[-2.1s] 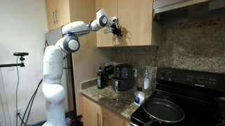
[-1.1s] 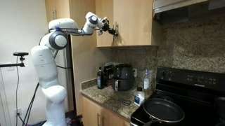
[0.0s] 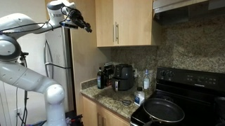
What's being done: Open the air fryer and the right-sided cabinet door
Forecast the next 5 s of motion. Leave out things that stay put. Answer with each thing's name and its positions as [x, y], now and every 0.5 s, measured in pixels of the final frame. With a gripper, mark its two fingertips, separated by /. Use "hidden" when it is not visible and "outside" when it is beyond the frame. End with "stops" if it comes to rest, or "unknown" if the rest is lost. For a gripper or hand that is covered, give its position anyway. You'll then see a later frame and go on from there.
gripper: [91, 30]/[92, 30] [90, 35]/[93, 36] [96, 36]/[97, 36] [107, 30]/[106, 32] [110, 30]/[108, 32] [117, 32]/[113, 34] [118, 33]/[114, 35] [123, 35]/[118, 37] [124, 30]/[120, 33] [122, 32]/[121, 33] [121, 32]/[121, 32]

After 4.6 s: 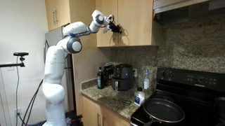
gripper: [122, 32]/[121, 33] [121, 32]/[121, 32] [119, 32]/[119, 32] [113, 29]/[113, 29] [102, 27]/[102, 27] [94, 32]/[94, 33] [97, 31]/[96, 33] [109, 30]/[104, 32] [111, 32]/[106, 33] [118, 36]/[112, 37] [120, 31]/[114, 34]

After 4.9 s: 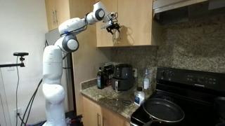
gripper: [120, 32]/[113, 34] [122, 29]/[116, 31] [124, 29]/[120, 30] [122, 32]/[120, 32] [121, 34]/[121, 34] [119, 33]/[119, 33] [114, 30]/[114, 30] [109, 25]/[109, 25] [105, 31]/[104, 30] [107, 33]/[102, 31] [111, 31]/[106, 31]

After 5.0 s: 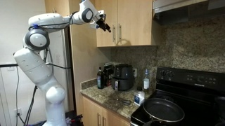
light wooden cabinet door: [135, 22] [135, 22] [135, 22] [135, 22] [135, 22] [135, 22] [135, 22] [134, 22] [132, 22] stops
gripper: [111, 31]/[106, 31] [121, 32]/[116, 33] [123, 32]/[118, 32] [124, 37]/[119, 37] [121, 36]/[119, 37] [121, 37]/[121, 37] [121, 36]/[121, 36] [120, 36]/[120, 36] [116, 34]/[116, 34] [113, 32]/[113, 32] [109, 32]/[109, 32]

